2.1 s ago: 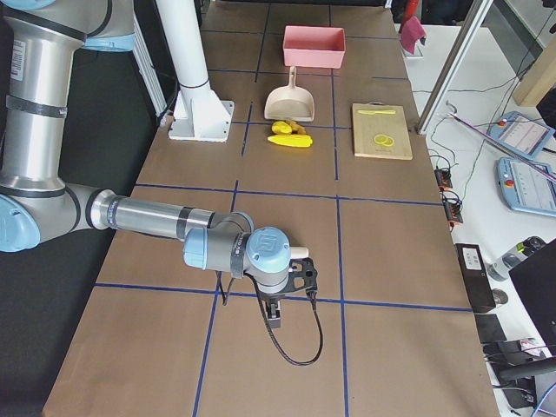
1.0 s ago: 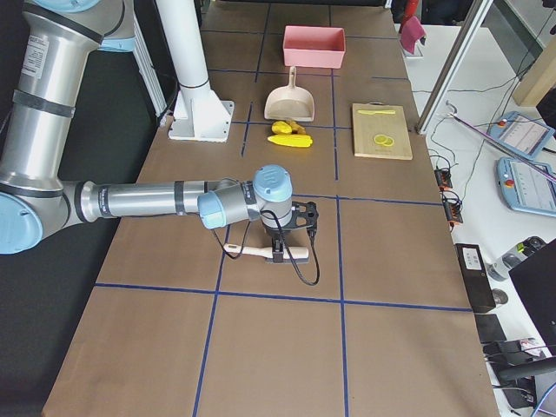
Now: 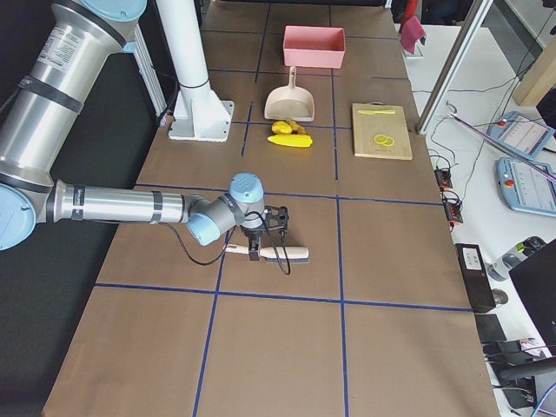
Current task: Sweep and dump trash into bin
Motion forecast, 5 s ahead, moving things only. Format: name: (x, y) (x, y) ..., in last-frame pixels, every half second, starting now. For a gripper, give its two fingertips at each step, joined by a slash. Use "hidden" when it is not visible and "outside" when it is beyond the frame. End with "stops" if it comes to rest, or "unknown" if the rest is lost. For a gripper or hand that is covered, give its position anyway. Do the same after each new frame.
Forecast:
robot's left gripper: outside/(297, 5) outside/(297, 5) outside/(297, 5) outside/(297, 5) outside/(300, 4) outside/(306, 2) outside/(313, 4) (327, 18)/(315, 23) (321, 48)/(306, 50) (314, 60)/(296, 60) (307, 69)/(289, 68)
robot's right gripper: (258, 234)/(257, 258) (254, 240)/(253, 263) (251, 249)/(251, 262) (251, 252)/(250, 259) (251, 252)/(251, 258) stops

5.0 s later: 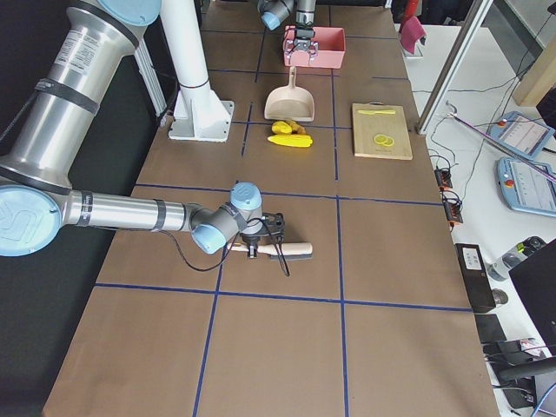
beige hand brush: (276, 250) (276, 250) (276, 249) (276, 249) (276, 249) (276, 249) (276, 249) (276, 249) (278, 241) (283, 223) (287, 205)
robot's left gripper: (306, 70)/(288, 68) (302, 78)/(284, 77) (297, 84)/(280, 83) (294, 89)/(277, 86) (292, 90)/(278, 88) (288, 91)/(282, 90) (292, 87)/(286, 87) (293, 87)/(287, 87) (292, 90)/(287, 89) stops
robot's right gripper: (255, 249)/(255, 256) (255, 249)/(255, 255) (255, 248)/(255, 255) (255, 249)/(255, 255) (255, 249)/(255, 255) (255, 249)/(255, 255) (255, 249)/(255, 256) (255, 249)/(255, 256) (255, 249)/(255, 255) (258, 244)/(258, 250) (264, 213)/(264, 219)

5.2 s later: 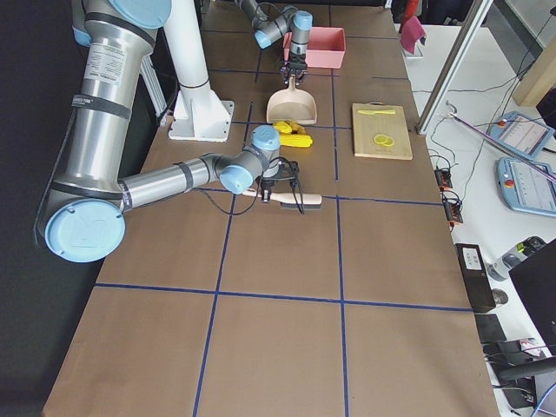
beige hand brush: (288, 199) (285, 180) (282, 161) (280, 145) (282, 139) (282, 135) (283, 130) (283, 125) (283, 120) (283, 115) (283, 113)
yellow corn cob: (291, 140) (291, 140) (291, 140) (291, 139) (292, 133) (292, 128) (293, 123) (293, 118) (292, 114) (292, 110) (293, 107)
yellow toy potato: (281, 128) (281, 128) (281, 128) (281, 127) (280, 126) (280, 121) (280, 117) (280, 112) (281, 107) (281, 103) (282, 100)
brown ginger root: (296, 127) (296, 127) (296, 127) (296, 127) (297, 125) (298, 121) (299, 117) (300, 113) (300, 109) (301, 104) (301, 102)
robot's right gripper: (267, 198)/(266, 204) (267, 170)/(266, 175) (263, 155)/(262, 159) (262, 143)/(261, 147) (263, 138)/(262, 142) (264, 133)/(264, 138) (265, 129)/(265, 133) (265, 124)/(265, 129) (264, 119)/(263, 123) (265, 115)/(264, 119) (266, 111)/(265, 116)

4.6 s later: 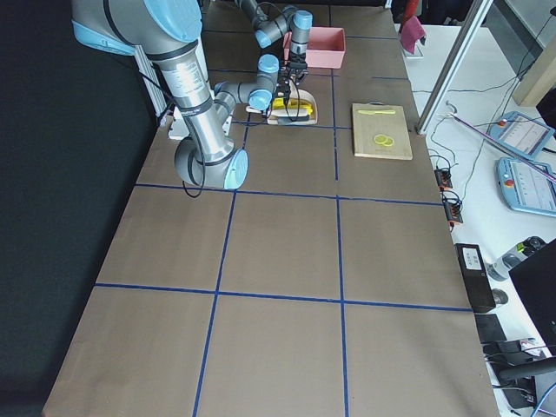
beige hand brush: (283, 114) (283, 112) (284, 114) (285, 117) (284, 121) (281, 126) (280, 130) stops
beige dustpan: (292, 104) (292, 104) (292, 104) (292, 104) (292, 104) (293, 103) (296, 100) (302, 95) (310, 82) (319, 61) (326, 42)
yellow corn cob: (292, 109) (293, 107) (292, 108) (292, 109) (292, 109) (293, 109) (296, 106) (303, 100) (311, 87) (319, 65) (326, 46)
yellow toy potato: (281, 102) (282, 100) (283, 101) (284, 102) (284, 102) (283, 101) (284, 99) (289, 93) (296, 80) (305, 59) (312, 41)
brown ginger root: (301, 103) (301, 102) (300, 102) (299, 102) (299, 102) (298, 102) (300, 99) (306, 93) (312, 80) (319, 58) (326, 39)
robot's left gripper: (292, 93)/(286, 92) (292, 93)/(286, 92) (292, 93)/(286, 92) (292, 93)/(286, 92) (292, 92)/(286, 92) (292, 91)/(286, 91) (293, 91)/(287, 90) (297, 88)/(291, 88) (302, 76)/(296, 77) (309, 54)/(303, 54) (315, 28)/(310, 28)
robot's right gripper: (265, 114)/(264, 118) (266, 111)/(265, 116) (265, 113)/(264, 117) (265, 116)/(264, 120) (268, 124)/(268, 128) (264, 131)/(264, 135) stops

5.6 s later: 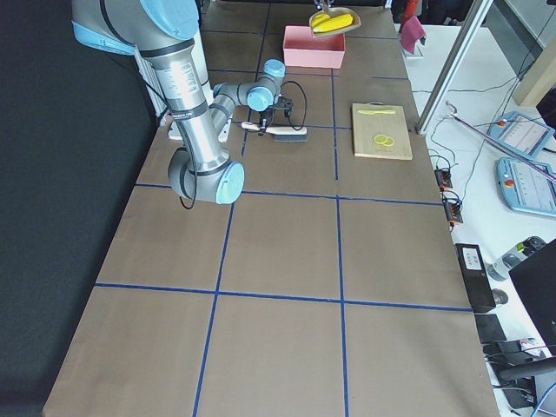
beige dustpan: (334, 19) (334, 16) (332, 15) (329, 15) (326, 14) (323, 9) (323, 7) (326, 8) (330, 10) (332, 18) (325, 37)
yellow corn cob: (334, 23) (335, 20) (329, 20) (322, 20) (315, 20) hidden hidden hidden hidden hidden hidden
brown ginger root: (334, 17) (335, 14) (334, 16) (332, 17) (328, 21) (308, 40) hidden hidden hidden hidden hidden
robot's left gripper: (322, 19)/(316, 20) (325, 11)/(320, 12) (327, 4)/(322, 5) (324, 5)/(318, 5) (321, 3)/(316, 3) outside outside outside outside (324, 7)/(318, 7) (320, 30)/(314, 30)

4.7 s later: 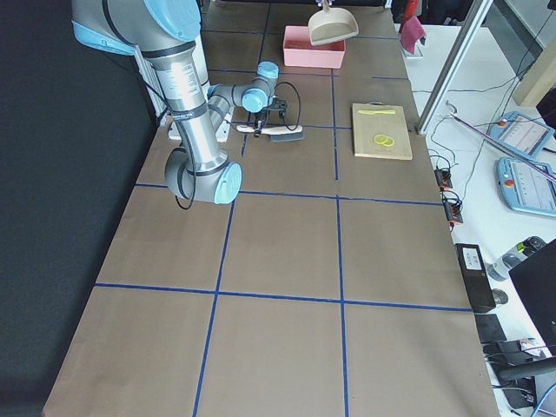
beige dustpan: (332, 24) (318, 50) (305, 75) (295, 91) (293, 96) (291, 100) (290, 104) stops
robot's left gripper: (322, 17)/(317, 17) (316, 43)/(310, 43) (304, 67)/(298, 66) (296, 79)/(290, 78) (292, 86)/(286, 85) (290, 92)/(284, 91) (292, 93)/(282, 92) (296, 91)/(279, 89) (304, 79)/(286, 79) (321, 60)/(303, 62) (333, 41)/(318, 46)

